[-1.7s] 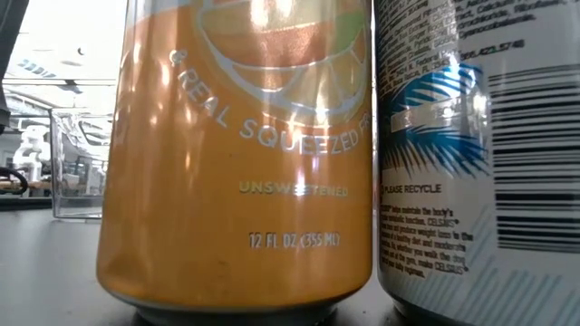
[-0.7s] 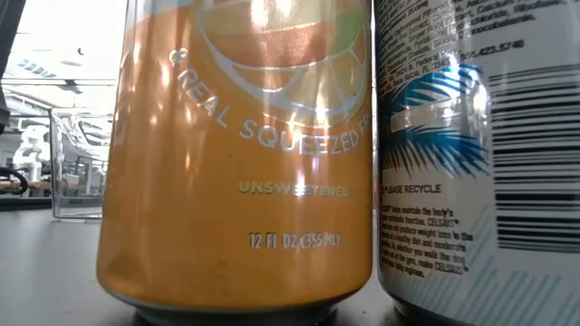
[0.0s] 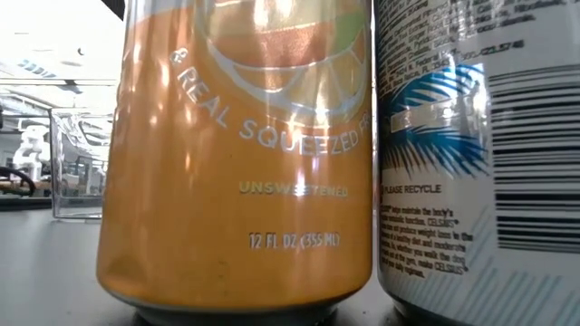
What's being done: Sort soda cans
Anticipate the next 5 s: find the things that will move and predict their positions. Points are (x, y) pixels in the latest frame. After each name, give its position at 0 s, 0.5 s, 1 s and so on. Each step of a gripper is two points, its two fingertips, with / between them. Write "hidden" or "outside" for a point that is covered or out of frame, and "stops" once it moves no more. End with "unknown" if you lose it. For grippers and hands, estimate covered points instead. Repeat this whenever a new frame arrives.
left gripper: (124, 22)/(154, 2) (71, 41)/(102, 19) (66, 57)/(97, 39) (90, 63)/(117, 45) (82, 62)/(110, 38) (64, 53)/(100, 12) outside outside outside outside outside

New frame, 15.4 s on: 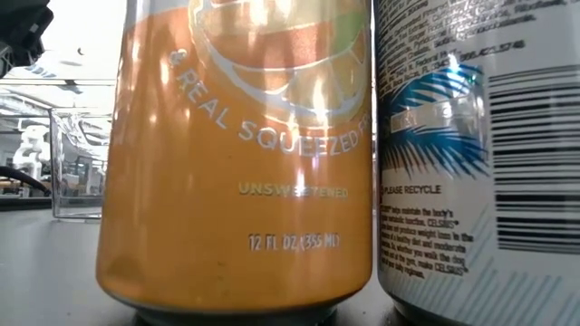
white and blue Celsius can: (485, 154) (485, 154) (485, 152) (492, 147) (407, 69) hidden hidden hidden hidden hidden hidden

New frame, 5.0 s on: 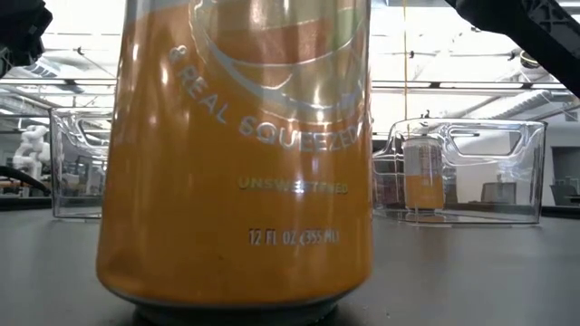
orange sparkling water can: (240, 154) (240, 154) (240, 154) (240, 154) (240, 154) (240, 154) (240, 154) (240, 154) (240, 154) (236, 155) (303, 73)
left gripper: (53, 14)/(24, 0) (53, 14)/(24, 0) (60, 13)/(29, 0) (67, 11)/(35, 0) (68, 11)/(36, 0) (68, 11)/(36, 0) (67, 12)/(36, 0) (67, 12)/(36, 0) (67, 12)/(36, 0) (67, 16)/(36, 0) (68, 20)/(37, 0)
right gripper: outside outside outside outside outside outside outside outside (154, 0)/(353, 41) (176, 20)/(339, 59) outside

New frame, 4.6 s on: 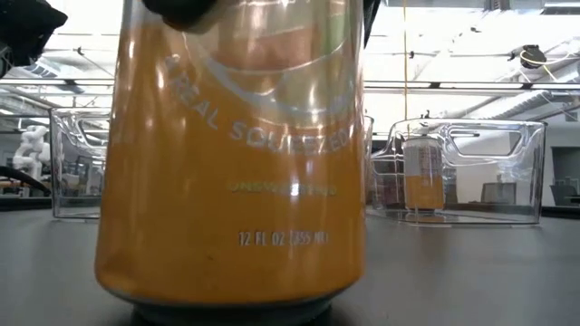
orange sparkling water can: (235, 155) (320, 52) (344, 8) (355, 35) (405, 83) (401, 145) (391, 163) (385, 172) stops
orange sparkling water can: (423, 175) (423, 175) (423, 175) (423, 175) (423, 175) (425, 175) (431, 173) (459, 189) (435, 191) (436, 191) (446, 191)
left gripper: (67, 16)/(36, 0) (68, 21)/(37, 0) (86, 29)/(55, 0) (115, 43)/(85, 2) (133, 56)/(109, 11) (140, 61)/(123, 19) stops
right gripper: (181, 25)/(335, 63) outside outside (340, 31)/(366, 35) (393, 86)/(416, 89) (388, 151)/(409, 151) (382, 166)/(402, 165) (379, 176)/(397, 173) (379, 177)/(398, 174) (379, 175)/(400, 172) (379, 172)/(400, 169)

